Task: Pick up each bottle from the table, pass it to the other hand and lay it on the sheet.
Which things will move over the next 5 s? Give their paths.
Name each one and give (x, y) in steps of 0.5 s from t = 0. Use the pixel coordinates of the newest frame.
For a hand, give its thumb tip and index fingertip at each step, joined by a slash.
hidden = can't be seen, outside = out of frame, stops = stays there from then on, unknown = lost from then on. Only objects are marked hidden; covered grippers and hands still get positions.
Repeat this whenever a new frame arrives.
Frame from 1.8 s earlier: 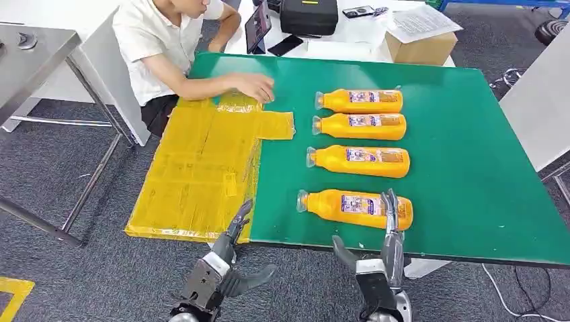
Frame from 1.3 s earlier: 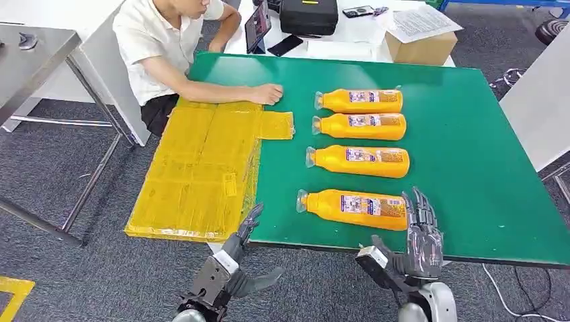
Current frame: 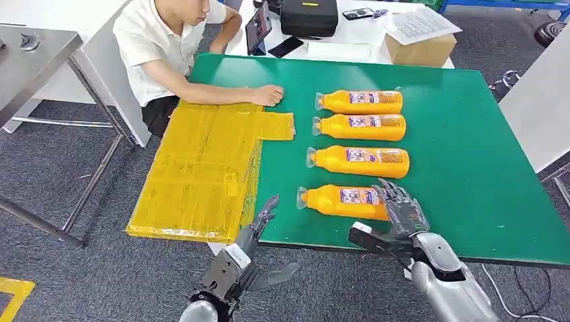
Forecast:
orange detergent bottle: (356, 203) (363, 205) (362, 208) (338, 214) (315, 204) (285, 200) (240, 216) (235, 214) (224, 200) (208, 185) (237, 183)
orange detergent bottle: (361, 161) (361, 161) (361, 161) (361, 161) (361, 161) (361, 161) (361, 161) (364, 162) (370, 198) stops
left robot hand: (297, 265)/(278, 197) (299, 268)/(280, 199) (298, 266)/(278, 198) (292, 260)/(271, 195) (282, 256)/(265, 194) (274, 250)/(261, 190) (271, 236)/(260, 177) (266, 236)/(254, 179) (247, 226)/(235, 176) (233, 208)/(214, 166) (236, 204)/(232, 164)
right robot hand: (367, 230)/(374, 186) (375, 229)/(387, 192) (378, 233)/(386, 196) (360, 241)/(360, 203) (334, 238)/(340, 197) (304, 238)/(313, 194) (266, 253)/(270, 200) (260, 255)/(264, 200) (254, 276)/(268, 210) (257, 286)/(272, 224) (280, 250)/(319, 194)
person's right hand: (276, 90)/(283, 93) (278, 91)/(284, 94) (278, 91)/(284, 94) (276, 90)/(282, 93) (277, 89)/(283, 93) (277, 89)/(283, 92) (282, 97)/(288, 101) (311, 139)/(314, 149) (312, 157)/(312, 169) (274, 41)/(280, 46) (270, 52)/(277, 55)

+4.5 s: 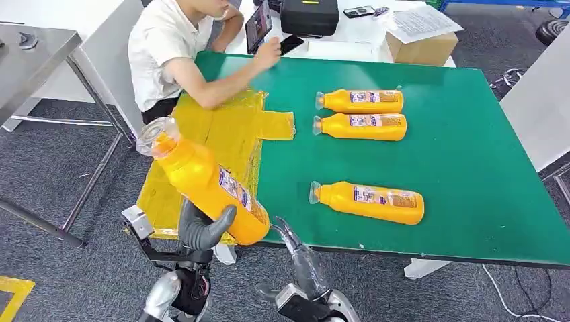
orange detergent bottle: (208, 185) (237, 183) (216, 177) (216, 184) (216, 185) (216, 185) (216, 185) (224, 93) stops
left robot hand: (233, 208)/(214, 166) (236, 204)/(232, 164) (223, 195)/(220, 156) (223, 201)/(224, 155) (235, 203)/(228, 153) (247, 189)/(202, 138) (256, 212)/(206, 160) (260, 214)/(212, 160) (265, 217)/(218, 161) (278, 223)/(236, 161) (283, 223)/(242, 159)
right robot hand: (257, 286)/(272, 224) (280, 250)/(319, 194) (304, 218)/(362, 173) (309, 216)/(366, 173) (309, 221)/(365, 177) (326, 228)/(374, 184) (372, 233)/(396, 190) (378, 235)/(397, 192) (385, 230)/(404, 188) (374, 221)/(396, 176) (374, 214)/(396, 171)
person's right hand: (274, 41)/(280, 46) (270, 52)/(277, 55) (272, 54)/(279, 59) (272, 55)/(280, 60) (273, 55)/(280, 59) (262, 74)/(268, 80) (210, 173)/(211, 193) (223, 82)/(232, 87) (242, 88)/(247, 96) (242, 125)/(247, 131) (242, 126)/(247, 131)

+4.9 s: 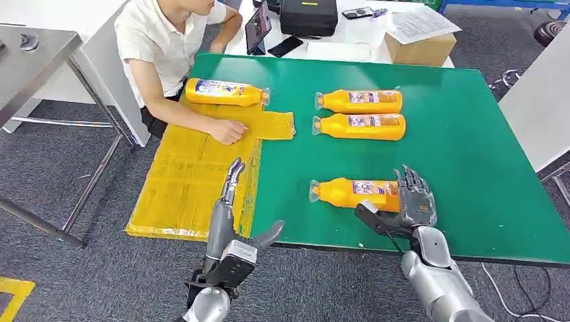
orange detergent bottle: (368, 195) (368, 192) (361, 186) (351, 185) (328, 192) (276, 199) (254, 201) (244, 198) (232, 190) (249, 174) (247, 176)
orange detergent bottle: (362, 126) (362, 126) (362, 126) (362, 126) (362, 126) (362, 126) (362, 126) (362, 126) (364, 129) (362, 190) (362, 202)
left robot hand: (283, 222)/(241, 159) (284, 223)/(243, 160) (286, 225)/(250, 171) (286, 229)/(255, 181) (286, 234)/(259, 190) (295, 231)/(268, 190) (284, 220)/(259, 180) (274, 213)/(249, 174) (259, 203)/(234, 168) (256, 195)/(245, 156) (251, 194)/(245, 158)
right robot hand: (374, 214)/(396, 170) (374, 212)/(393, 176) (370, 214)/(386, 180) (361, 218)/(375, 184) (340, 224)/(353, 188) (291, 237)/(303, 192) (271, 241)/(284, 195) (258, 244)/(274, 192) (243, 255)/(265, 191) (222, 251)/(255, 183) (213, 246)/(247, 174)
person's right hand: (242, 125)/(247, 131) (243, 126)/(248, 132) (241, 127)/(246, 132) (241, 127)/(245, 132) (241, 125)/(246, 131) (241, 125)/(246, 130) (242, 125)/(246, 130) (287, 113)/(288, 123) (332, 119)/(323, 132) (324, 173)/(315, 183) (323, 117)/(328, 114)

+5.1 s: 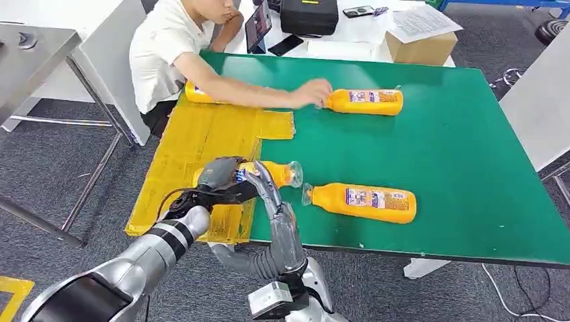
orange detergent bottle: (245, 177) (240, 183) (242, 185) (242, 183) (231, 156) (220, 129) (217, 114) stops
left robot hand: (249, 194)/(244, 159) (240, 202)/(241, 157) (243, 209)/(251, 159) (265, 182)/(271, 137) (263, 178)/(256, 134) (260, 174)/(242, 130) (247, 173)/(220, 136) (238, 180)/(208, 146) (246, 197)/(217, 156) (254, 214)/(226, 165) (261, 218)/(234, 165)
right robot hand: (212, 245)/(246, 173) (211, 244)/(248, 170) (211, 244)/(248, 171) (214, 247)/(248, 178) (207, 257)/(237, 188) (201, 266)/(227, 197) (236, 256)/(260, 195) (292, 239)/(315, 188) (339, 232)/(358, 184) (385, 225)/(401, 180) (381, 221)/(394, 175)
person's right hand: (324, 100)/(331, 93) (280, 80)/(290, 77) (268, 77)/(276, 74) (264, 73)/(270, 69) (229, 86)/(231, 87) (195, 99)/(192, 105) (183, 101)/(178, 109) (196, 91)/(193, 99) (226, 75)/(227, 82) (256, 59)/(260, 65) (263, 58)/(269, 63)

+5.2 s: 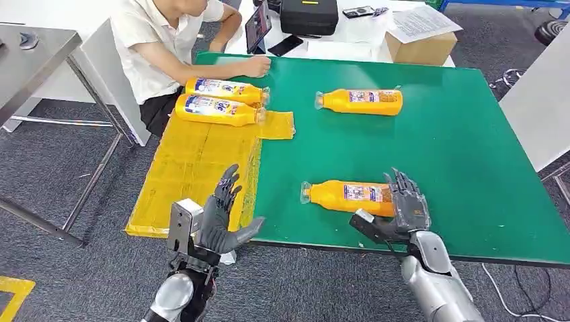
orange detergent bottle: (359, 197) (362, 190) (338, 190) (312, 180) (269, 195) (252, 199) (239, 200) (232, 188) (229, 183) (227, 179) (227, 178)
orange detergent bottle: (361, 101) (361, 101) (361, 101) (361, 101) (369, 101) (361, 184) (360, 193) stops
left robot hand: (264, 218)/(237, 165) (268, 223)/(242, 168) (268, 224)/(243, 172) (271, 228)/(248, 178) (281, 234)/(254, 189) (275, 227)/(249, 181) (266, 214)/(245, 165) (254, 202)/(228, 165) (244, 202)/(229, 162) (234, 201)/(230, 158) (229, 203)/(233, 157)
right robot hand: (374, 221)/(386, 173) (376, 215)/(391, 177) (352, 221)/(363, 185) (323, 218)/(337, 180) (282, 235)/(297, 193) (271, 240)/(277, 195) (258, 235)/(267, 193) (240, 249)/(261, 186) (271, 230)/(308, 176) (301, 210)/(355, 167) (316, 199)/(379, 160)
person's right hand: (264, 59)/(270, 63) (264, 60)/(270, 65) (266, 60)/(272, 66) (309, 88)/(310, 99) (340, 91)/(336, 101) (326, 173)/(316, 185) (336, 117)/(330, 131) (312, 77)/(319, 84) (308, 77)/(315, 83) (305, 76)/(312, 83) (303, 76)/(310, 83)

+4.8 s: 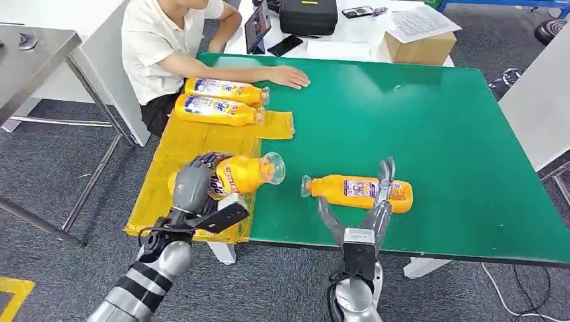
orange detergent bottle: (226, 176) (227, 181) (228, 186) (229, 189) (229, 189) (229, 189) (229, 189) (219, 183) (208, 135) stops
orange detergent bottle: (360, 193) (360, 193) (360, 193) (360, 193) (360, 193) (360, 193) (360, 193) (358, 190) (357, 189) (357, 189) (338, 180)
left robot hand: (228, 201)/(231, 156) (231, 205)/(236, 159) (235, 210)/(241, 162) (238, 213)/(245, 165) (248, 193)/(236, 138) (247, 212)/(214, 151) (250, 219)/(215, 156) (257, 216)/(224, 152) (259, 209)/(224, 145) (265, 210)/(231, 146) (266, 213)/(237, 155)
right robot hand: (320, 198)/(384, 161) (311, 199)/(372, 160) (303, 200)/(361, 158) (295, 200)/(350, 157) (294, 210)/(348, 165) (340, 229)/(364, 185) (403, 219)/(416, 174) (390, 213)/(401, 165) (374, 212)/(384, 167) (374, 209)/(385, 173) (350, 212)/(362, 175)
person's right hand: (303, 76)/(310, 83) (303, 76)/(310, 83) (303, 76)/(311, 83) (304, 76)/(311, 83) (304, 76)/(311, 83) (304, 76)/(311, 83) (298, 59)/(308, 61) (204, 170)/(196, 185) (199, 117)/(199, 127) (212, 43)/(218, 49) (260, 60)/(267, 67)

